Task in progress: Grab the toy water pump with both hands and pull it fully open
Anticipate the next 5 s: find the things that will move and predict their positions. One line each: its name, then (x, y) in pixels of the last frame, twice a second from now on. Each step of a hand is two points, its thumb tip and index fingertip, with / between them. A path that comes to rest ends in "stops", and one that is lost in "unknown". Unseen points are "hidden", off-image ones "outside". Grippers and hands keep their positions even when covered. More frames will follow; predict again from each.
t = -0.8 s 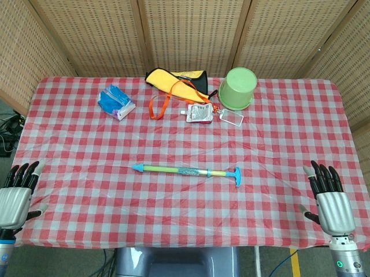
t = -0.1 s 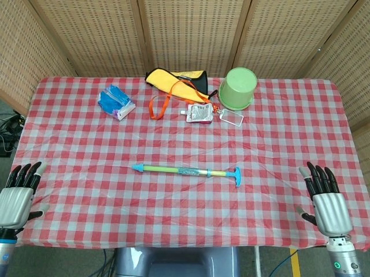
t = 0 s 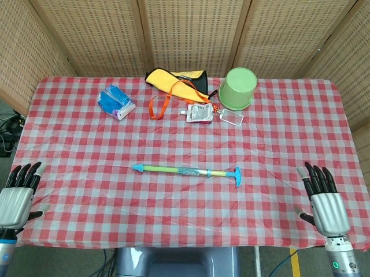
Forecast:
green and blue toy water pump: (187, 171) (187, 171) (187, 171) (187, 171) (187, 171) (187, 171) (187, 172) (187, 179) (185, 180) (183, 179) (181, 179)
left robot hand: (48, 206)/(46, 164) (47, 205)/(44, 162) (48, 204)/(45, 162) (49, 205)/(47, 162) (50, 205)/(49, 163) (50, 205)/(51, 164) (51, 205)/(51, 164) (51, 205)/(51, 164) (55, 207)/(55, 165) (70, 206)/(70, 166) (97, 198)/(98, 164)
right robot hand: (295, 208)/(298, 168) (273, 192)/(269, 161) (236, 183)/(229, 164) (223, 181)/(218, 166) (214, 180)/(210, 166) (221, 178)/(217, 165) (224, 177)/(220, 165) (224, 177)/(221, 165) (223, 174)/(220, 163) (221, 172)/(218, 161) (219, 172)/(215, 160)

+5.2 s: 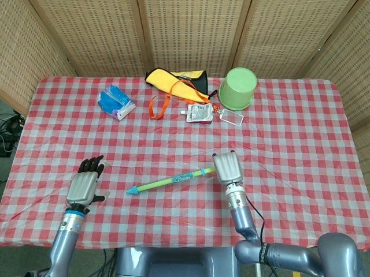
green and blue toy water pump: (180, 178) (180, 178) (179, 179) (179, 179) (178, 179) (177, 177) (175, 173) (173, 168) (170, 165) (170, 162) (174, 160)
left robot hand: (109, 193)/(110, 163) (129, 195)/(130, 171) (139, 197)/(139, 175) (142, 196)/(141, 177) (142, 195)/(140, 178) (139, 191)/(136, 176) (133, 185)/(130, 171) (121, 179)/(118, 166) (108, 178)/(105, 164) (96, 176)/(93, 164) (95, 175)/(92, 161)
right robot hand: (218, 171)/(214, 160) (218, 171)/(214, 160) (218, 172)/(214, 160) (218, 172)/(214, 161) (217, 173)/(214, 162) (218, 173)/(214, 161) (220, 170)/(216, 159) (223, 168)/(220, 156) (230, 164)/(227, 152) (241, 159)/(239, 147) (247, 157)/(245, 145)

